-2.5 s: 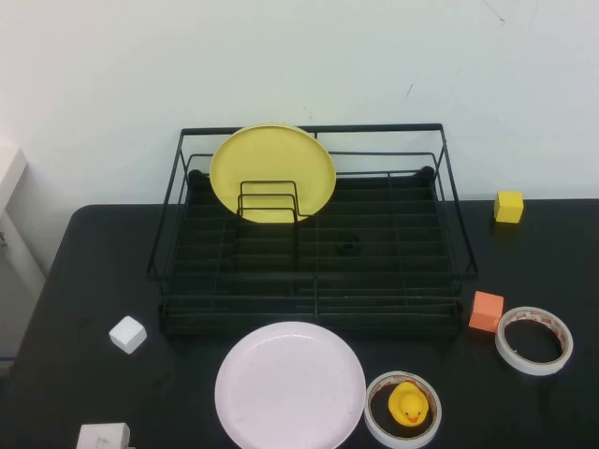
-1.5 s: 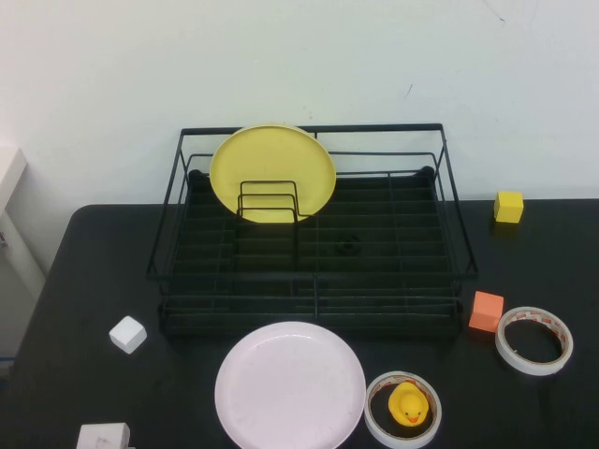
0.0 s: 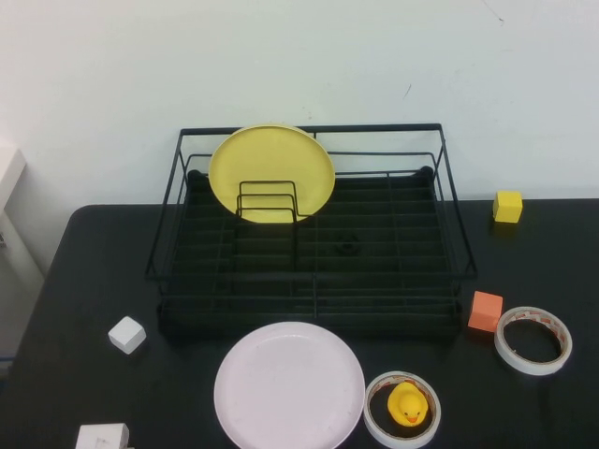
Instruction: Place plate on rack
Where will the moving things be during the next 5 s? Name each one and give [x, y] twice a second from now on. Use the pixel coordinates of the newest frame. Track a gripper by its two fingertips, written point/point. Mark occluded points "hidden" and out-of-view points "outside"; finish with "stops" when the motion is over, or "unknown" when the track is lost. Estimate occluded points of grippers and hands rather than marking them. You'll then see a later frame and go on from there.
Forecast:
pale pink plate: [290, 388] [290, 388] [290, 388] [290, 388] [290, 388] [290, 388] [290, 388] [290, 388] [290, 388] [285, 390] [278, 392]
robot's left gripper: outside [11, 370]/[11, 370] [48, 393]/[48, 393] [58, 387]/[58, 387] [54, 382]/[54, 382] [56, 388]/[56, 387] [59, 396]/[60, 396] [60, 396]/[60, 396] [60, 396]/[60, 396] [59, 392]/[59, 392] [58, 391]/[59, 391]
robot's right gripper: outside outside [483, 383]/[483, 383] [322, 427]/[322, 426] [349, 447]/[350, 447] [342, 391]/[344, 390] outside [352, 437]/[352, 437] outside/[346, 433] outside/[345, 431] [344, 420]/[354, 405]

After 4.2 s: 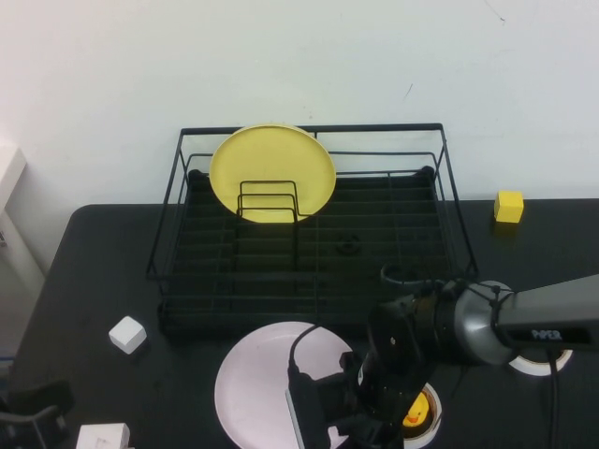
pale pink plate: [290, 388] [281, 391] [278, 392] [278, 392] [278, 392] [278, 392] [278, 392] [274, 391] [263, 410] [241, 434] [244, 442]
white tape roll: [402, 410] [402, 410] [402, 410] [412, 402] [416, 396] stops
robot's left gripper: [60, 395]/[60, 395] [58, 392]/[58, 392] [60, 390]/[60, 390] [63, 390]/[63, 390] [63, 390]/[63, 390] [66, 396]/[66, 396] [66, 394]/[66, 394] [66, 394]/[66, 394] [66, 394]/[66, 394] [66, 394]/[66, 394] [110, 406]/[130, 391]
robot's right gripper: outside/[348, 437] outside/[350, 429] [361, 402]/[366, 396] outside [310, 401]/[318, 399] [348, 416]/[358, 417] [345, 421]/[369, 427] [316, 419]/[341, 426] [331, 416]/[333, 416] [316, 411]/[317, 411] [319, 404]/[320, 404]

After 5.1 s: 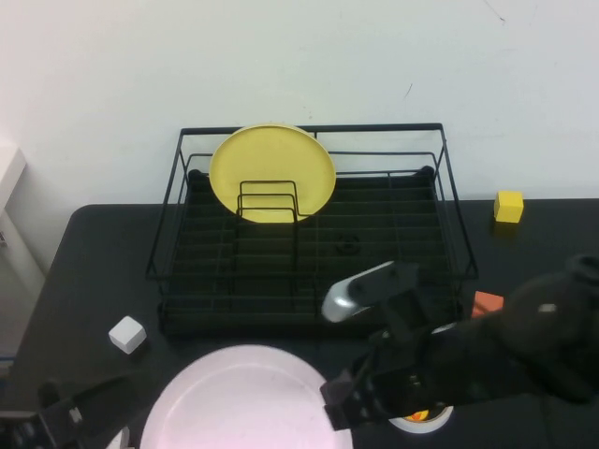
pale pink plate: [246, 444] [240, 415] [242, 404] [233, 391] [219, 377] [206, 375] [191, 314] [175, 239] [211, 143] [240, 129] [249, 147]
robot's left gripper: [110, 414]/[143, 387] [108, 428]/[154, 397] [107, 424]/[159, 408] [96, 404]/[151, 394] [85, 388]/[137, 369] [128, 413]/[136, 411] [124, 400]/[133, 404] [88, 231]/[99, 240] [158, 106]/[165, 116] [196, 98]/[200, 107] [223, 114]/[226, 122]
robot's right gripper: [328, 397]/[328, 397] [332, 349]/[333, 348] [340, 338]/[341, 337] [332, 333]/[333, 333] [325, 325]/[326, 325] [307, 316]/[308, 314] [277, 307]/[304, 253] [418, 325]/[418, 321] outside outside outside

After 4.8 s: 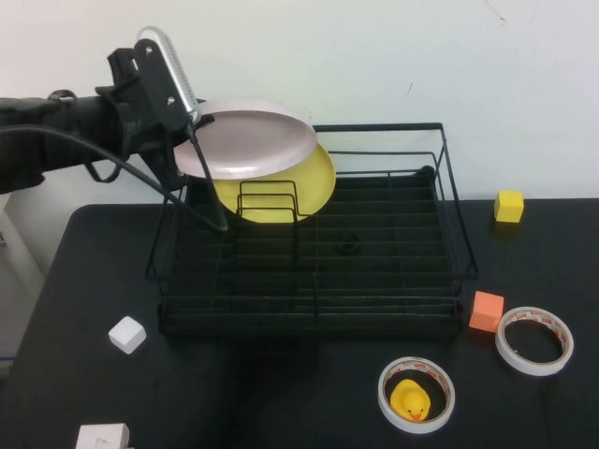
pale pink plate: [244, 139] [256, 158] [267, 177] [273, 188] stops
robot's left gripper: [204, 108]/[208, 116] [243, 129]/[246, 137] [244, 142]/[246, 149] [242, 136]/[256, 178] [238, 113]/[251, 127] [140, 31]/[140, 31] [239, 83]/[239, 84] [148, 2]/[148, 2] outside [12, 343]/[12, 343] [78, 364]/[78, 364]

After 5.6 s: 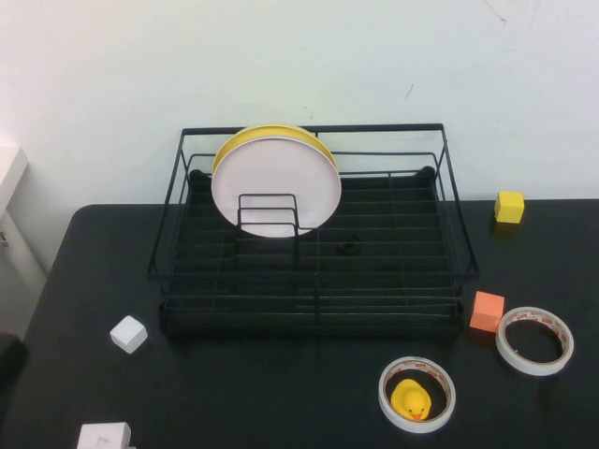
robot's left gripper: [8, 345]/[8, 345] outside [1, 446]/[1, 446] outside outside stops

